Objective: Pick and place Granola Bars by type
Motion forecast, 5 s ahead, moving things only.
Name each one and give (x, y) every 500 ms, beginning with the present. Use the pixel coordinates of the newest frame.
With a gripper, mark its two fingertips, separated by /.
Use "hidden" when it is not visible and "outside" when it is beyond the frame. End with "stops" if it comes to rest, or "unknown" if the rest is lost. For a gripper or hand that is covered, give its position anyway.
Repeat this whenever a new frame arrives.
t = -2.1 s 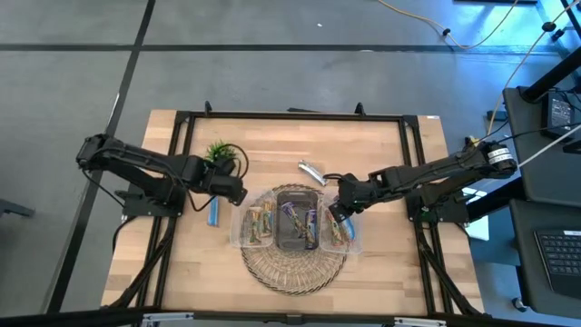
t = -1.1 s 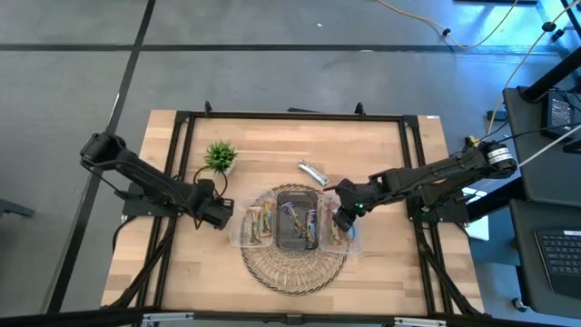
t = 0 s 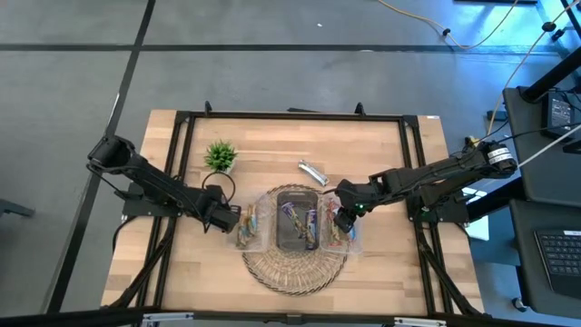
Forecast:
blue granola bar: hidden hidden hidden hidden hidden hidden (239, 201) (255, 191) (269, 190) (274, 188) (277, 185)
clear container with gold bars: (250, 223) (253, 224) (256, 224) (260, 226) (262, 227) stops
robot's left gripper: (220, 214)/(224, 214) (227, 216)/(231, 216) (234, 216)/(238, 216) (240, 217)/(243, 217) (244, 217)/(248, 217) (244, 216)/(247, 216) (236, 210)/(240, 210) (257, 180)/(259, 183) (276, 189)/(276, 193) (281, 188)/(280, 192) (282, 184)/(282, 188)
robot's right gripper: (337, 219)/(341, 213) (337, 219)/(341, 213) (337, 219)/(341, 213) (336, 219)/(340, 213) (330, 220)/(332, 212) (329, 222)/(331, 214) (325, 219)/(328, 211) (300, 217)/(301, 207) (289, 202)/(288, 191) (289, 206)/(288, 188) (283, 202)/(284, 182)

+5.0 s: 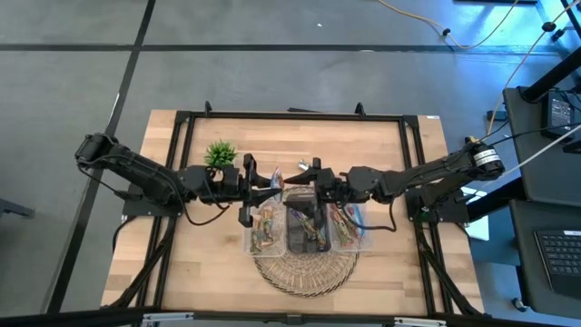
blue granola bar: (277, 185) (277, 185) (277, 185) (277, 185) (277, 185) (296, 184) hidden hidden hidden (340, 233) (339, 233)
robot's left gripper: (282, 184)/(282, 188) (282, 184)/(282, 189) (282, 184)/(282, 189) (282, 184)/(282, 189) (282, 181)/(282, 192) (279, 178)/(280, 193) (278, 174)/(280, 187) (280, 165)/(282, 177) (280, 162)/(283, 172) (297, 168)/(299, 178) (304, 152)/(303, 162)
robot's right gripper: (283, 202)/(284, 182) (282, 197)/(283, 176) (273, 203)/(273, 186) (273, 199)/(273, 190) (273, 199)/(273, 191) (292, 194)/(294, 187) (336, 215)/(341, 210) (349, 227)/(355, 223) (347, 229)/(352, 226) (347, 232)/(352, 228) (343, 234)/(352, 228)

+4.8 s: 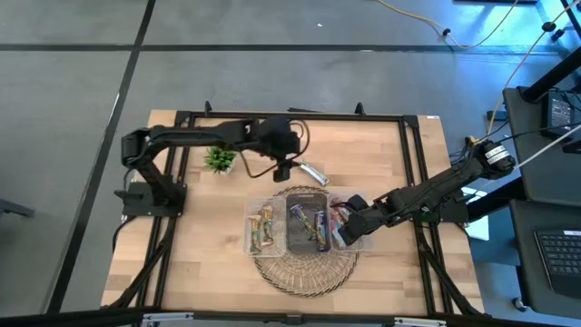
silver granola bar: (313, 173) (313, 173) (313, 173) (313, 172) (312, 172) (309, 174) (299, 178) (289, 183) (280, 192) (277, 218) (276, 232)
robot's left gripper: (300, 155)/(300, 165) (308, 157)/(306, 167) (306, 159)/(305, 168) (308, 164)/(306, 173) (307, 168)/(305, 176) (306, 170)/(305, 176) (301, 161)/(301, 166) (288, 161)/(290, 167) (270, 206)/(275, 209) (266, 231)/(271, 232) (266, 229)/(272, 231)
robot's right gripper: (344, 233)/(352, 228) (338, 231)/(347, 225) (336, 227)/(345, 221) (335, 226)/(344, 221) (335, 225)/(344, 220) (335, 225)/(344, 220) (335, 225)/(343, 219) (338, 223)/(345, 214) (335, 216)/(342, 206) stops

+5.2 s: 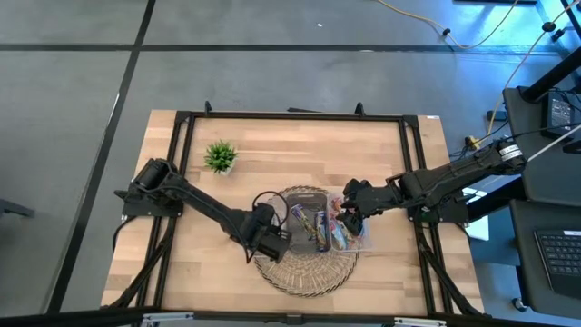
robot's left gripper: (266, 228)/(273, 231) (268, 207)/(274, 212) (244, 169)/(250, 176) (236, 167)/(236, 174) (224, 166)/(224, 173) (227, 167)/(227, 173) (230, 164)/(230, 170) stops
robot's right gripper: (336, 218)/(342, 207) (345, 213)/(346, 200) (355, 196)/(354, 181) (344, 184)/(342, 170) (356, 175)/(355, 162) (368, 173)/(368, 161) (371, 174)/(371, 162) (367, 173)/(368, 162) stops

